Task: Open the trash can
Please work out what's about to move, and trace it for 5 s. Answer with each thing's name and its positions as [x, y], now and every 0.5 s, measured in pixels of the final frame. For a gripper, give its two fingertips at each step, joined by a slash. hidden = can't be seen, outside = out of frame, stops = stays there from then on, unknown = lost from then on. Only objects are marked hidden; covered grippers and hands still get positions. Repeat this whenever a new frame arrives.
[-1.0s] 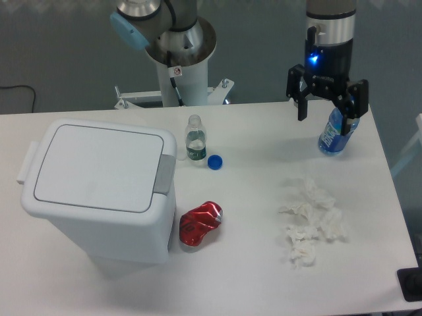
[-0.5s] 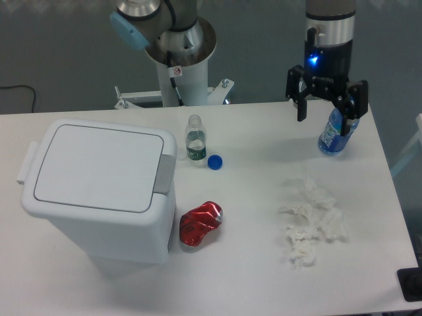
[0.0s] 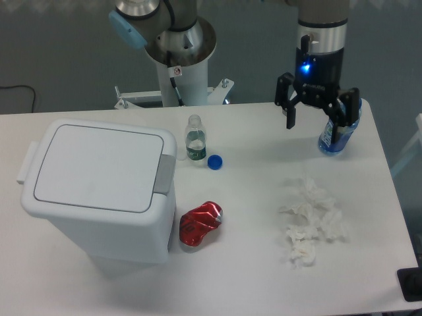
white trash can lid: [99, 168] [99, 168] [99, 168] [99, 168] [99, 168] [99, 168] [99, 168] [99, 168] [99, 168] [89, 163] [45, 140]
gripper: [334, 141]/[293, 128] [322, 152]/[277, 139] [297, 168]/[248, 154] [264, 176]/[212, 160] [227, 181]/[177, 163] [216, 186]/[168, 166] [212, 189]/[165, 169] [210, 192]/[164, 173] [208, 195]/[163, 175] stops

